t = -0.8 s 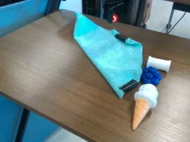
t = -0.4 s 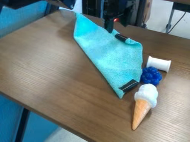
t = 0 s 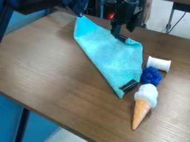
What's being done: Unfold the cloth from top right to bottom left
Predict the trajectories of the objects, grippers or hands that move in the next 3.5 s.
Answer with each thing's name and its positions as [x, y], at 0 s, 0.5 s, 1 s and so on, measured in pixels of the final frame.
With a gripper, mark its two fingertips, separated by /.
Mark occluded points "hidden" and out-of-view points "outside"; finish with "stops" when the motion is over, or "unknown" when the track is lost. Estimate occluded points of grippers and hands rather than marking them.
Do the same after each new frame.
turquoise cloth: [109, 54] [109, 54] [109, 54] [109, 55] [105, 56] [93, 57] [86, 56] [84, 56]
black robot gripper: [117, 38]/[131, 32] [119, 40]/[128, 36] [121, 42]/[126, 40] [105, 40]/[109, 38] [74, 41]/[78, 39] [37, 51]/[43, 49] [20, 57]/[29, 55] [14, 58]/[34, 57]

